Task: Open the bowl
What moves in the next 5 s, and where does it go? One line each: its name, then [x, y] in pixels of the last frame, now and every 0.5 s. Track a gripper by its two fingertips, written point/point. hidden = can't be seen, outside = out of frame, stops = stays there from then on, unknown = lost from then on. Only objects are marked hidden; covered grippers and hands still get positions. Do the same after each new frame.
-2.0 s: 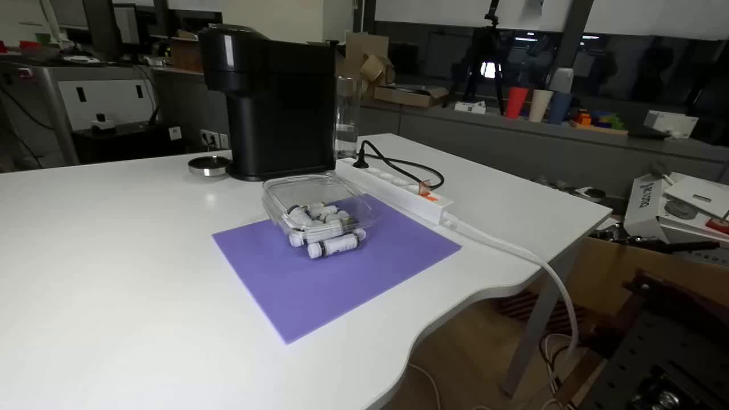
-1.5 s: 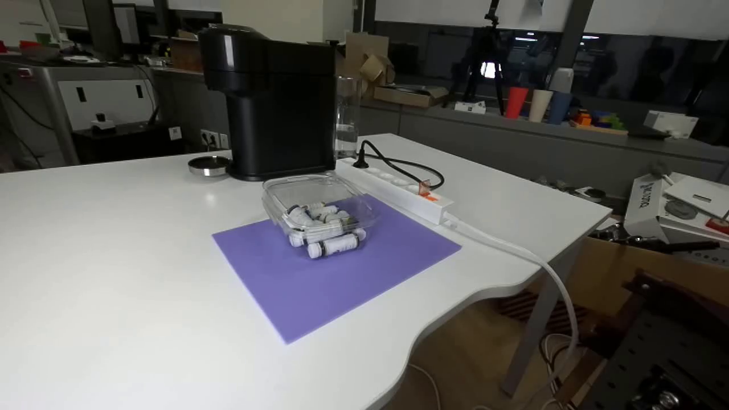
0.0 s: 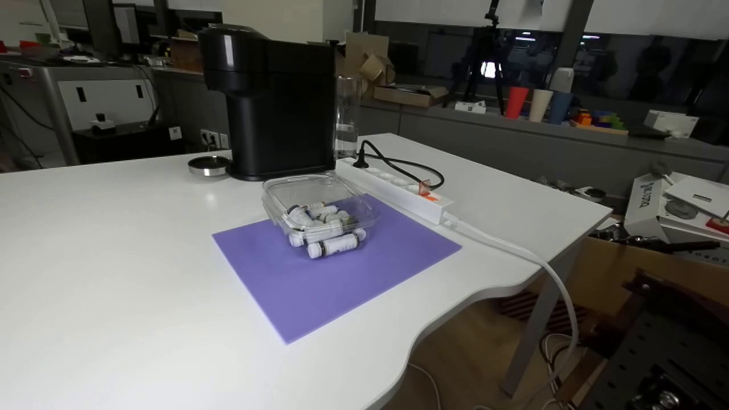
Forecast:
black robot gripper: outside outside [371, 27]/[410, 32] [354, 53]/[389, 58] [337, 79]/[368, 83] [333, 112]/[362, 110] [331, 147]/[358, 140] [332, 170]/[359, 162] [329, 174]/[357, 167] [326, 173]/[354, 167] [323, 171]/[351, 166]

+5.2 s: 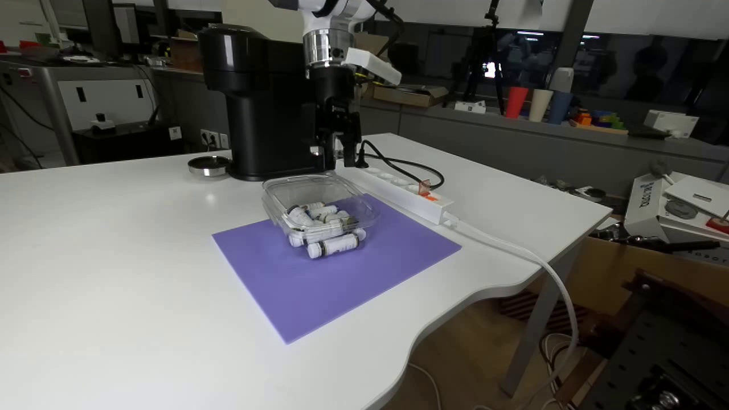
clear plastic lid: [319, 200] [319, 200] [319, 200] [319, 200] [319, 200] [315, 200] [309, 191] [302, 181] [292, 174] [275, 176] [256, 178]
clear plastic bowl with small bottles: [322, 220] [322, 220] [322, 220] [322, 220] [322, 220] [321, 220] [317, 219] [311, 219] stops
black robot gripper: [322, 171]/[350, 166] [320, 174]/[348, 170] [318, 177]/[346, 174] [316, 181]/[344, 176] [314, 184]/[342, 178] [308, 184]/[337, 179] [297, 168]/[333, 164] [286, 148]/[330, 145] [274, 132]/[327, 132] [252, 137]/[311, 136] [214, 151]/[274, 150]

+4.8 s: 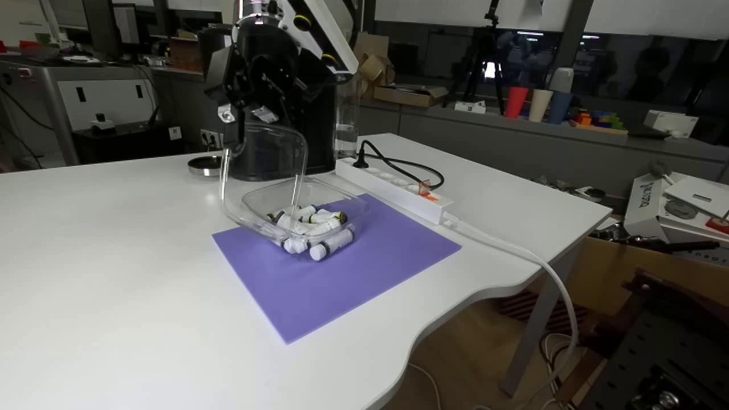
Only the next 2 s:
clear plastic lid: [263, 180] [244, 181] [199, 281] stops
black robot gripper: [231, 149]/[294, 145] [189, 153]/[246, 156] [161, 139]/[227, 140] [160, 110]/[231, 117] [210, 115]/[263, 113]

